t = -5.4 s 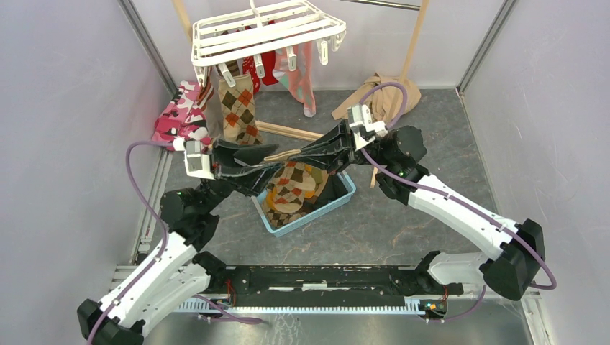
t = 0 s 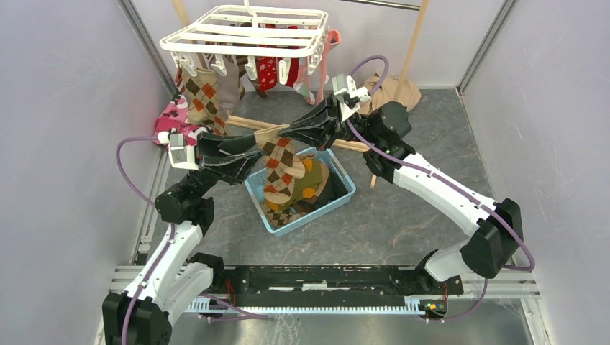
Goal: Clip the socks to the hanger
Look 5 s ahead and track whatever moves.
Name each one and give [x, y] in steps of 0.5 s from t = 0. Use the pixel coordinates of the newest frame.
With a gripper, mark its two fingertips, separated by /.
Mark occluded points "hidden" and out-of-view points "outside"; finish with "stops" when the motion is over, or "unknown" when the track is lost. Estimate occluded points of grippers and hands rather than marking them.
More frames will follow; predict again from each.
tan argyle sock: [280, 165] [278, 162] [274, 161] [270, 163] [269, 160] [266, 160] [264, 155] [263, 148] [258, 139] [260, 137] [259, 134]
white clip hanger: [248, 33] [249, 34] [250, 34] [252, 33] [255, 32] [257, 31] [261, 33] [264, 33] stops
tan argyle sock: [205, 102] [209, 104] [213, 105] [218, 108] [220, 109] [224, 110] [229, 110] [234, 111] [241, 112] stops
pink patterned socks: [316, 70] [315, 69] [315, 70] [315, 75] [312, 75] [309, 75] [305, 76] [301, 76] [298, 76] stops
red patterned socks: [276, 59] [275, 59] [274, 58] [270, 58] [267, 57] [264, 57] [262, 57] [261, 57] [258, 57] stops
robot's left gripper: [260, 135]/[264, 148] [265, 135]/[266, 138] [261, 140]/[261, 140] [263, 137]/[263, 137] [263, 136]/[263, 136] [261, 137]/[261, 137] [261, 132]/[261, 132] [260, 122]/[260, 122] [254, 108]/[254, 108] stops
robot's right gripper: [279, 130]/[279, 130] [278, 130]/[278, 130] [283, 127]/[283, 107] [252, 94]/[255, 73] [237, 88]/[246, 70] [241, 83]/[253, 67] [238, 80]/[254, 63] [240, 76]/[260, 58] [248, 76]/[269, 59] [249, 71]/[268, 52] [248, 67]/[263, 49]

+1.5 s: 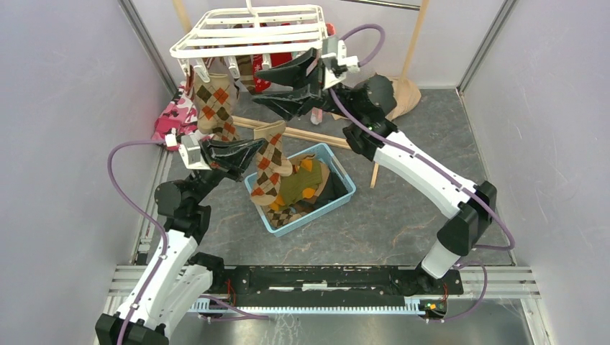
tan argyle sock: [270, 163] [269, 160] [266, 160] [264, 155] [263, 149] [258, 139] [260, 137] [259, 134] [258, 132] stops
white clip hanger: [252, 33] [254, 32] [257, 31] [261, 33] [264, 33] stops
tan argyle sock: [218, 108] [220, 109] [224, 110] [229, 110] [234, 111] [241, 112] stops
pink patterned socks: [315, 75] [313, 75] [309, 75] [305, 76] [301, 76] stops
red patterned socks: [271, 58] [267, 57] [264, 57] [262, 57] [261, 57] stops
robot's left gripper: [263, 137]/[263, 137] [263, 136]/[263, 136] [261, 137]/[261, 137] [261, 132]/[261, 132] [260, 122]/[260, 122] [254, 108]/[254, 108] [254, 104]/[254, 104] stops
robot's right gripper: [253, 95]/[256, 73] [237, 88]/[246, 70] [241, 83]/[253, 67] [238, 80]/[254, 63] [240, 76]/[260, 58] [247, 77]/[268, 59] [249, 71]/[268, 52] [248, 67]/[263, 49] stops

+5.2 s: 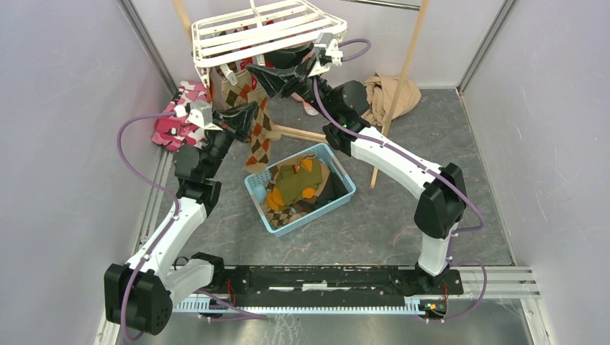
tan argyle sock: [258, 130] [258, 128] [261, 125] [261, 124] [261, 123] [261, 121] [261, 119] [260, 118] [259, 117] [255, 117] [251, 111]
tan argyle sock: [241, 112] [241, 112] [241, 112] [241, 112] [241, 112] [241, 112] [241, 112] [241, 112] [240, 112] [234, 114] [225, 112]
robot's left gripper: [255, 101]/[255, 101] [255, 100]/[255, 100] [258, 96]/[258, 96] [257, 92]/[257, 92] [257, 89]/[257, 89] [256, 86]/[256, 86] [256, 85]/[256, 85] [255, 86]/[255, 86] [254, 87]/[254, 87] [246, 88]/[246, 88] [214, 99]/[238, 102]
robot's right gripper: [248, 64]/[258, 50] [251, 58]/[254, 54] [251, 58]/[253, 54] [251, 58]/[253, 54] [250, 58]/[253, 54] [250, 58]/[253, 55] [246, 66]/[257, 50] [255, 82]/[273, 56] [269, 103]/[286, 75] [294, 134]/[311, 103] [314, 162]/[332, 134]

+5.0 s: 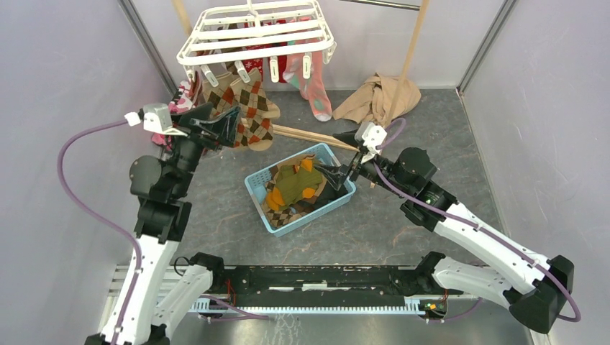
tan argyle sock: [251, 111] [240, 115] [235, 110] [228, 111] [222, 110] [218, 108] [213, 106] stops
olive green and orange sock: [296, 184] [296, 184] [296, 184] [296, 184] [296, 184] [298, 182] [300, 180] [302, 178] stops
tan argyle sock: [224, 112] [213, 112] [207, 107] [199, 105] [195, 102] [192, 99] [189, 96] stops
pink patterned socks: [311, 73] [314, 73] [316, 75] [318, 75] [320, 77] [322, 80] [324, 82] stops
red patterned socks: [267, 55] [271, 55] [273, 56] [277, 57] [281, 57] [284, 58] [286, 59] stops
robot's left gripper: [212, 102]/[237, 105] [239, 158]/[257, 160] [253, 186]/[262, 180] [248, 183]/[257, 177] [249, 183]/[255, 178] [252, 183]/[258, 178] [262, 179]/[267, 175] [274, 177]/[280, 180] [294, 184]/[302, 195] [302, 181]/[314, 193] [303, 165]/[319, 176]
robot's right gripper: [314, 163]/[333, 135] [318, 171]/[339, 152] [311, 180]/[322, 173] [299, 159]/[311, 153] [307, 162]/[311, 160] [320, 159]/[320, 159] [326, 143]/[326, 143] [320, 145]/[320, 145] [311, 146]/[311, 146] stops

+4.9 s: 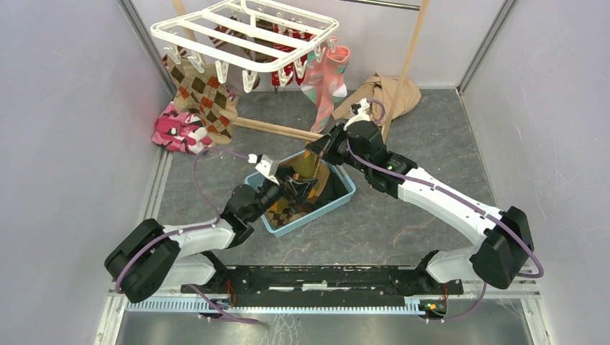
tan argyle sock: [211, 104] [214, 105] [218, 107] [222, 108] [226, 110] [229, 110] [233, 110] [236, 111] [239, 112] [243, 113] [247, 113]
olive green and orange sock: [303, 173] [299, 173] [291, 173] [286, 177] [284, 178] [284, 180] [290, 185] [294, 186] [297, 186] stops
tan argyle sock: [188, 93] [189, 95] [191, 97] [193, 100] [196, 102] [200, 104] [203, 107] [207, 109] [211, 111] [216, 112] [222, 112]
pink patterned socks: [325, 84] [324, 83] [323, 81] [322, 80] [321, 78] [319, 77] [317, 75] [315, 74] [313, 73] [310, 72] [307, 71]
red patterned socks: [289, 59] [286, 59] [284, 58] [282, 58] [279, 57] [277, 57] [275, 56] [274, 56] [272, 55] stops
robot's left gripper: [301, 166]/[317, 178] [312, 167]/[314, 168] [303, 169]/[303, 169] [284, 170]/[284, 170] [283, 163]/[283, 163] [284, 161]/[284, 161] [277, 179]/[277, 170] [267, 172]/[280, 191] [285, 168]/[299, 190] [291, 167]/[298, 173] [297, 177]/[297, 177]
robot's right gripper: [309, 146]/[309, 146] [307, 146]/[307, 146] [308, 142]/[318, 145] [311, 164]/[325, 139] [303, 186]/[311, 156] [301, 176]/[302, 175] [304, 163]/[304, 163] [306, 165]/[306, 165] [300, 169]/[300, 169] [299, 170]/[299, 170] [311, 160]/[324, 136]

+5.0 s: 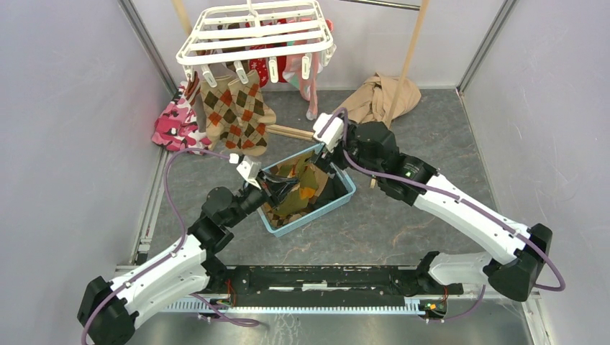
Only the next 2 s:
tan argyle sock: [248, 113] [252, 114] [256, 114] [260, 113] [263, 112]
tan argyle sock: [222, 112] [226, 113] [230, 113] [234, 114] [237, 114]
robot's left gripper: [299, 178]/[299, 178] [303, 190]/[303, 190] [308, 194]/[308, 194] [286, 174]/[296, 202] [297, 165]/[307, 189]
robot's right gripper: [314, 156]/[330, 131] [312, 181]/[319, 149] [310, 175]/[310, 175] [307, 174]/[307, 174] [305, 177]/[305, 177]

